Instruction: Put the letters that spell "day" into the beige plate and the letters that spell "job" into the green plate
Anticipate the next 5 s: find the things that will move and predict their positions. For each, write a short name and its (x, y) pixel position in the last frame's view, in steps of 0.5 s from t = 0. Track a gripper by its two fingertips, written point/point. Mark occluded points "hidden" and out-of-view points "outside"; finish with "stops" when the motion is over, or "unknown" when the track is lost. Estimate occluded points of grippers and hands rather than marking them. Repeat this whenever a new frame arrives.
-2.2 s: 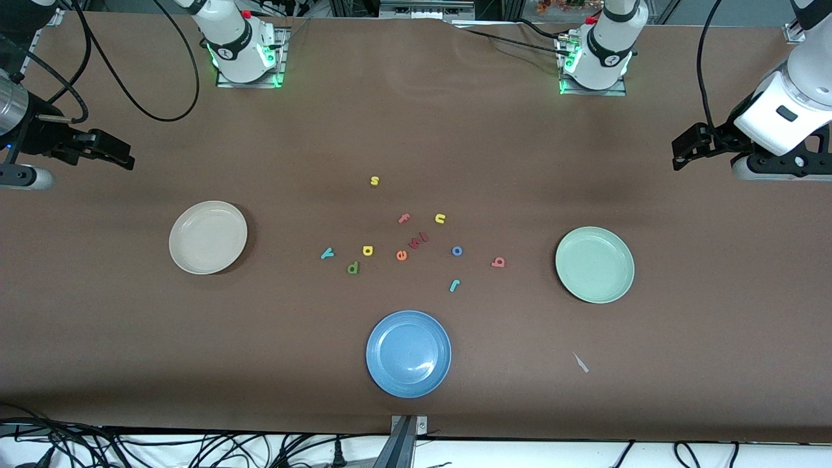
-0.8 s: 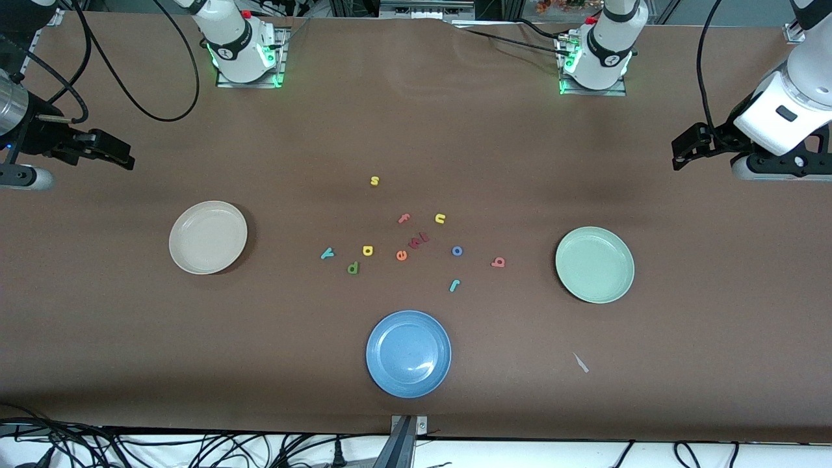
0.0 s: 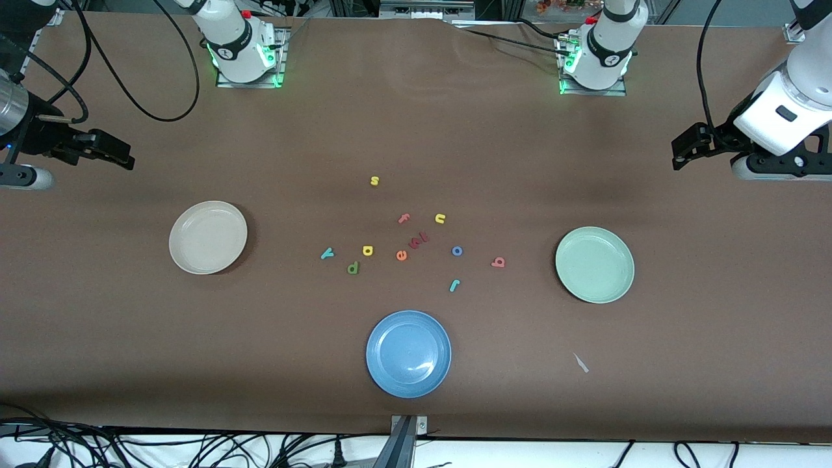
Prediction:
robot's left gripper: (675, 165)/(728, 166) (675, 165)/(728, 166) (675, 165)/(728, 166) (675, 165)/(728, 166) (675, 165)/(728, 166) (675, 165)/(728, 166) (675, 165)/(728, 166) (670, 163)/(723, 165) (625, 166)/(676, 172) (580, 188)/(626, 198) (540, 213)/(583, 222)
robot's right gripper: (80, 161)/(130, 165) (80, 161)/(131, 165) (80, 161)/(131, 165) (81, 161)/(131, 165) (89, 164)/(138, 168) (130, 187)/(175, 189) (196, 215)/(236, 224) (270, 231)/(294, 260) (301, 235)/(315, 268) (314, 227)/(327, 256) (316, 231)/(329, 260)

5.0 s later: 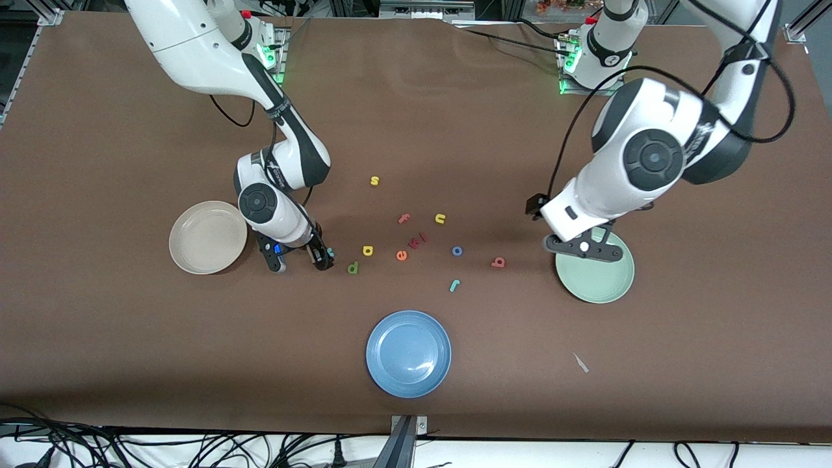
teal letter y: (328, 254) hidden hidden hidden (305, 256) (264, 241) (239, 238) (214, 234) hidden hidden (211, 235)
robot's left gripper: (536, 215)/(579, 223) (485, 247)/(523, 245) (455, 254)/(489, 248) (449, 251)/(482, 246) (444, 249)/(468, 245) (446, 251)/(465, 248) (452, 252)/(464, 250) (455, 255)/(464, 254) (484, 260)/(493, 260) (539, 261)/(549, 264) (573, 259)/(582, 262)
robot's right gripper: (315, 232)/(329, 260) (317, 238)/(331, 264) (322, 247)/(330, 262) (324, 252)/(327, 258) (300, 258)/(304, 264) (255, 244)/(262, 247) (205, 235)/(212, 237) (194, 234)/(216, 241) (228, 240)/(261, 251) (293, 249)/(326, 258) (317, 267)/(351, 272)

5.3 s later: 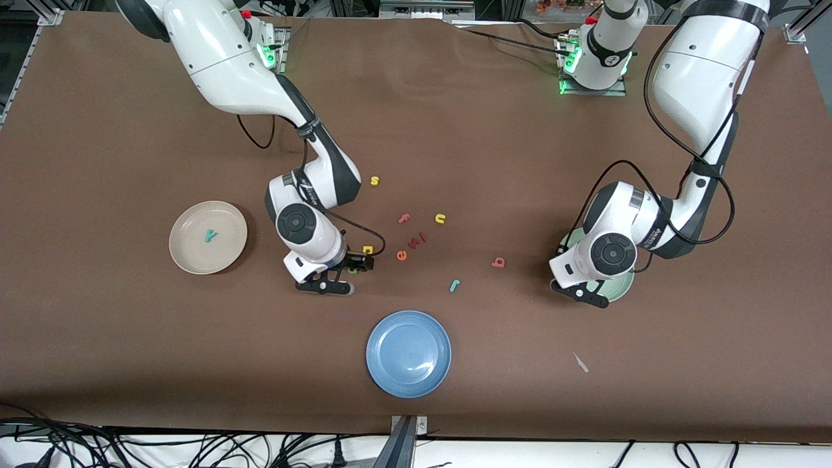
green letter d: (352, 268) (352, 268) (352, 267) (352, 266) hidden hidden hidden (216, 239) stops
robot's left gripper: (574, 259)/(583, 262) (571, 259)/(580, 262) (565, 258)/(586, 265) (548, 257)/(583, 269) (525, 254)/(561, 260) (505, 251)/(540, 246) (510, 260)/(542, 246) (510, 264)/(536, 243) (488, 273)/(503, 244) (492, 273)/(499, 249) (491, 268)/(496, 252)
robot's right gripper: (331, 265)/(364, 268) (336, 264)/(365, 266) (343, 266)/(358, 267) (346, 266)/(356, 267) (315, 264)/(325, 266) (257, 254)/(268, 255) (208, 236)/(218, 235) (214, 234)/(245, 235) (278, 237)/(313, 245) (329, 246)/(363, 254) (356, 250)/(387, 255)

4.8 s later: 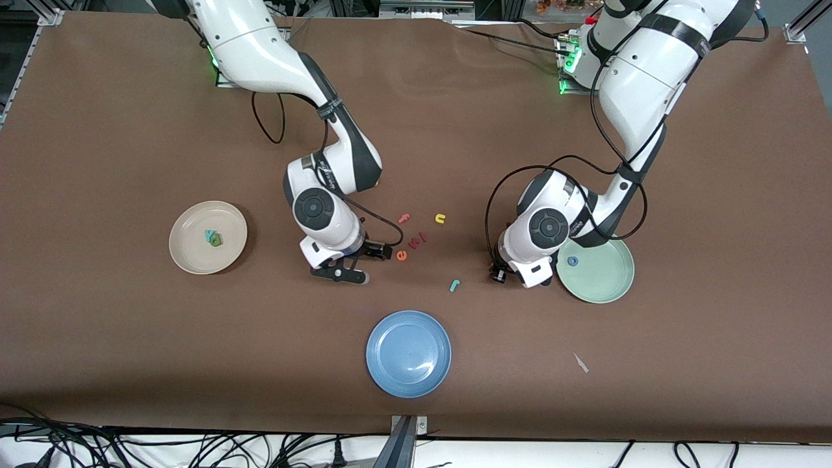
robot's left gripper: (491, 270)/(497, 250) (492, 266)/(496, 254) (495, 267)/(497, 258) (524, 259)/(528, 251) (562, 257)/(567, 249) (587, 248)/(593, 241) (593, 247)/(600, 241) (585, 249)/(598, 238) (557, 262)/(584, 240) (518, 260)/(549, 241) (495, 254)/(530, 246)
robot's right gripper: (349, 251)/(382, 256) (358, 251)/(386, 255) (354, 253)/(378, 256) (357, 252)/(375, 255) (361, 253)/(371, 254) (346, 248)/(356, 250) (274, 246)/(285, 247) (212, 238)/(223, 240) (191, 237)/(210, 243) (212, 240)/(247, 251) (232, 234)/(265, 248)

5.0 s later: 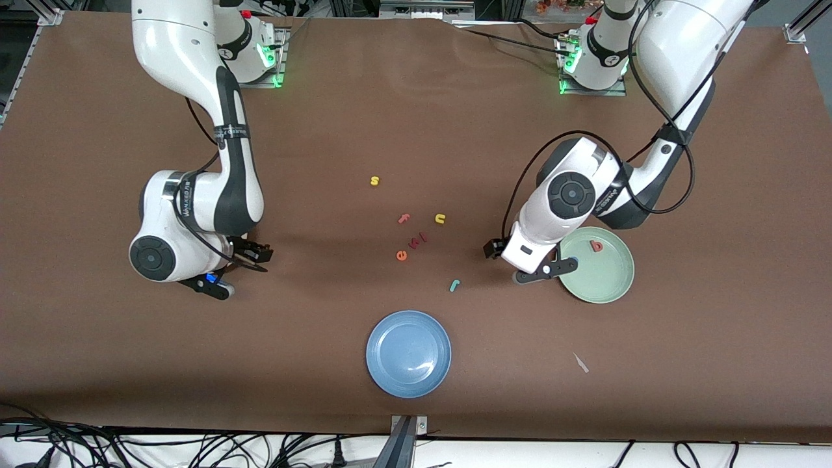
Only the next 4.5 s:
robot's left gripper: (493, 254)/(529, 246) (474, 261)/(511, 264) (450, 265)/(484, 278) (448, 277)/(472, 289) (448, 283)/(463, 290) (449, 283)/(458, 287) (453, 288)/(457, 290) (469, 295)/(473, 297) (523, 297)/(527, 299) (581, 289)/(584, 291)
robot's right gripper: (231, 233)/(265, 247) (219, 226)/(255, 239) (162, 209)/(202, 218) (101, 161)/(147, 171) (69, 151)/(117, 162) (81, 155)/(128, 165) (83, 155)/(130, 165) (96, 156)/(145, 163) stops

